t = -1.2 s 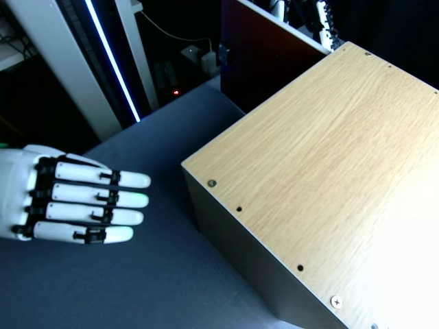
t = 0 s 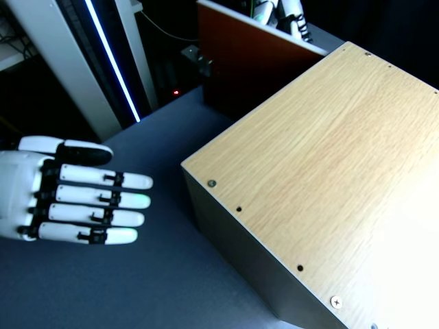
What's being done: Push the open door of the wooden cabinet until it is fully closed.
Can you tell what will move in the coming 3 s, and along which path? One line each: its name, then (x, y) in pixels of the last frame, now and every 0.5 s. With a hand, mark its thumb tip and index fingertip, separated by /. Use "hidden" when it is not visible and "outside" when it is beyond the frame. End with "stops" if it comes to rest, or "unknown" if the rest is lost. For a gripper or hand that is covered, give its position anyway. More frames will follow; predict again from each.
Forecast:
red-brown cabinet door: (259, 77) (245, 93) (241, 103) (241, 115) (247, 133) (250, 137) hidden
left robot hand: (112, 154)/(153, 182) (112, 153)/(153, 182) (112, 151)/(153, 182) (113, 152)/(153, 183) (112, 153)/(153, 183) (113, 159)/(153, 184) (113, 163)/(154, 184)
right robot hand: (258, 26)/(302, 52) (247, 39)/(284, 67) (232, 48)/(263, 77) (222, 56)/(247, 88) (219, 59)/(238, 101) (227, 53)/(250, 100) (232, 44)/(259, 90)

